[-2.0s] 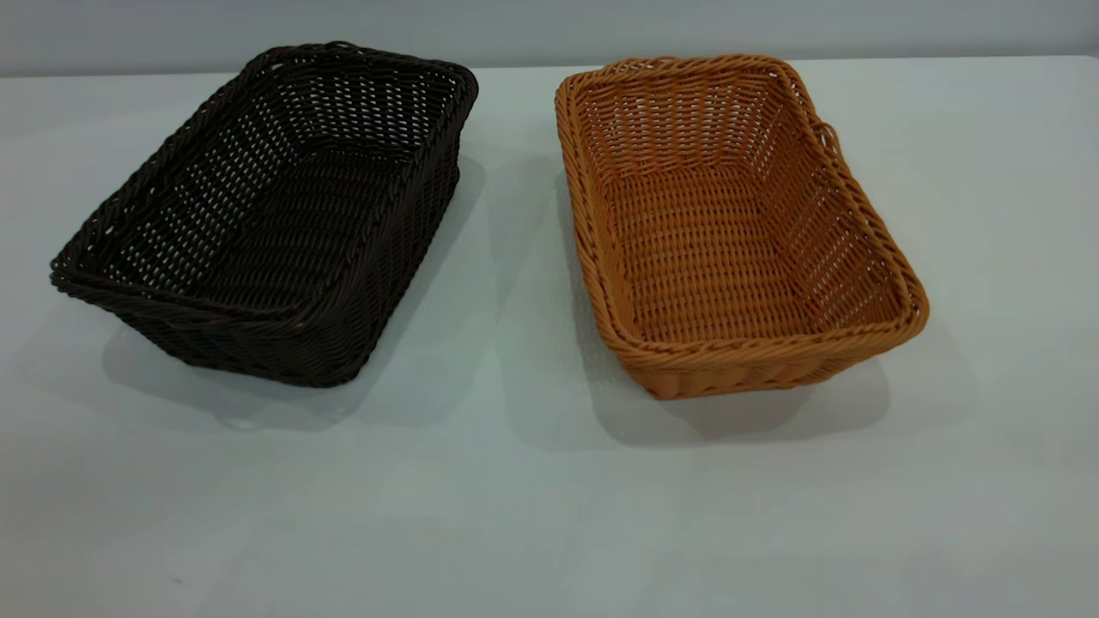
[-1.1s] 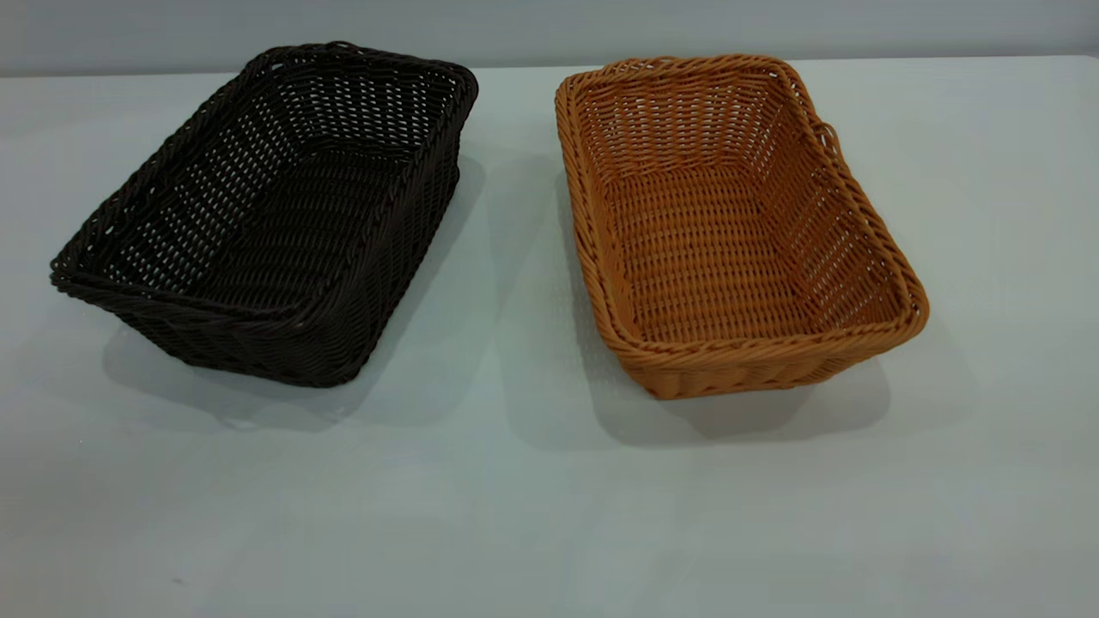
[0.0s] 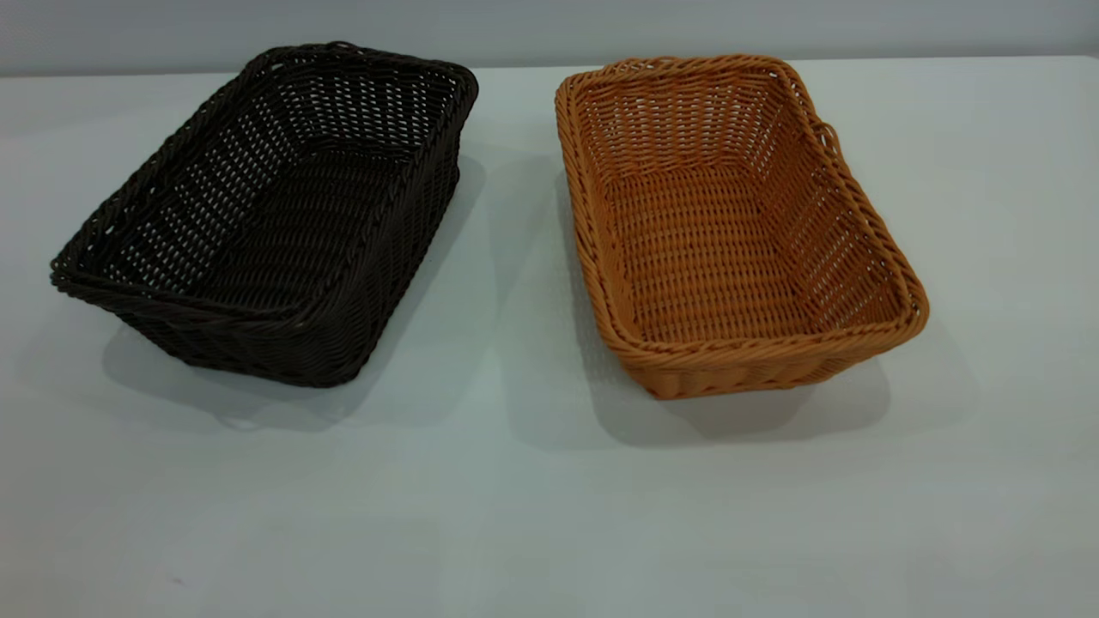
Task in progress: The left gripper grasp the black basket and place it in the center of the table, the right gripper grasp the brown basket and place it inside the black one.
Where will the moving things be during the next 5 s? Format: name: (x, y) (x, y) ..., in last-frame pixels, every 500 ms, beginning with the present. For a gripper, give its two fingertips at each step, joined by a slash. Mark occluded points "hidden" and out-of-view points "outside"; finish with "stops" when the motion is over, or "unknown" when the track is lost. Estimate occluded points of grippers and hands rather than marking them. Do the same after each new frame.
black wicker basket: (275, 213) (275, 213) (275, 213) (275, 213) (274, 211) (271, 197) (259, 169) (261, 177) (262, 184) (344, 229) (450, 286)
brown wicker basket: (728, 228) (728, 228) (728, 228) (728, 228) (728, 228) (728, 228) (736, 216) (787, 136) (838, 57) (881, 31) (922, 23)
robot's left gripper: outside outside (129, 70)/(198, 75) (164, 123)/(227, 134) (163, 185)/(221, 196) (193, 191)/(202, 193) (181, 137)/(190, 139) (181, 135)/(190, 137) (184, 139)/(193, 142) (421, 175)/(423, 184) (529, 213)/(528, 224)
robot's right gripper: outside outside outside outside outside (1025, 207)/outside (787, 268)/(849, 346) (759, 330)/(790, 385) (866, 196)/(870, 206) (1006, 77)/(1008, 89) (1022, 68)/(1023, 80)

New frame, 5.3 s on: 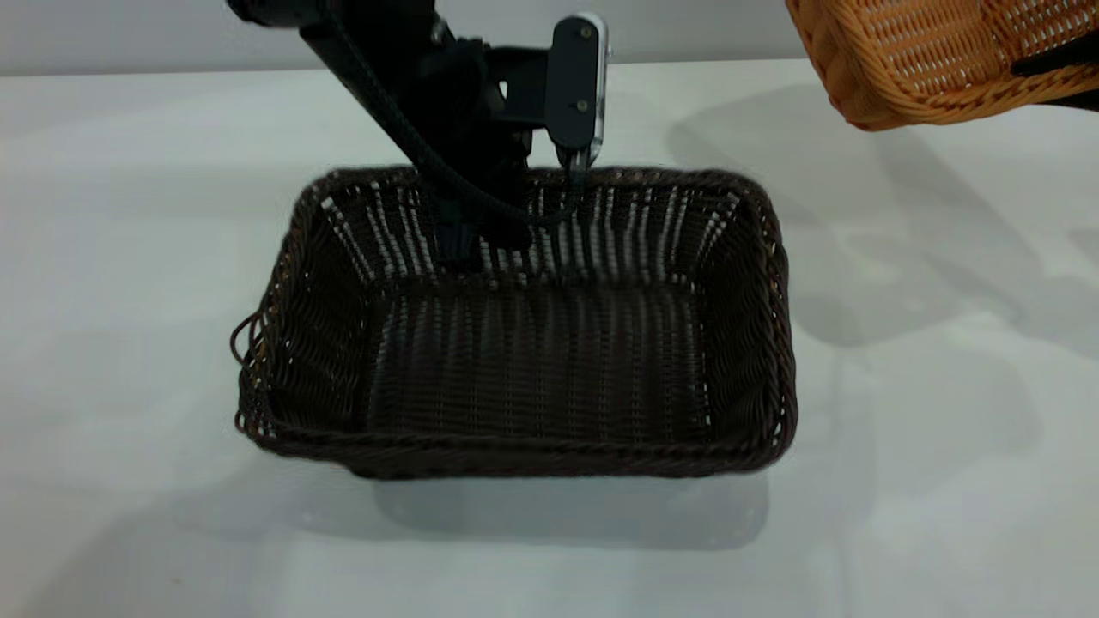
black wicker basket: (519, 323) (524, 326) (519, 326) (513, 329) (507, 336) (520, 343) (544, 346) (556, 340) stops
brown wicker basket: (948, 17) (920, 37) (685, 140) (544, 217) (515, 262) (524, 284) (549, 291) (561, 288) stops
robot's left gripper: (530, 212)/(527, 250) (429, 45)/(462, 96) outside/(174, 12) outside/(144, 12) outside/(145, 15) (92, 3)/(149, 29) (96, 16)/(152, 41) outside outside outside outside
robot's right gripper: (1019, 78)/(1020, 90) (1004, 106)/(1006, 119) (832, 203)/(839, 214) (760, 257)/(770, 264) (748, 271)/(759, 274) (744, 308)/(757, 312) (709, 266)/(787, 284) outside outside outside outside

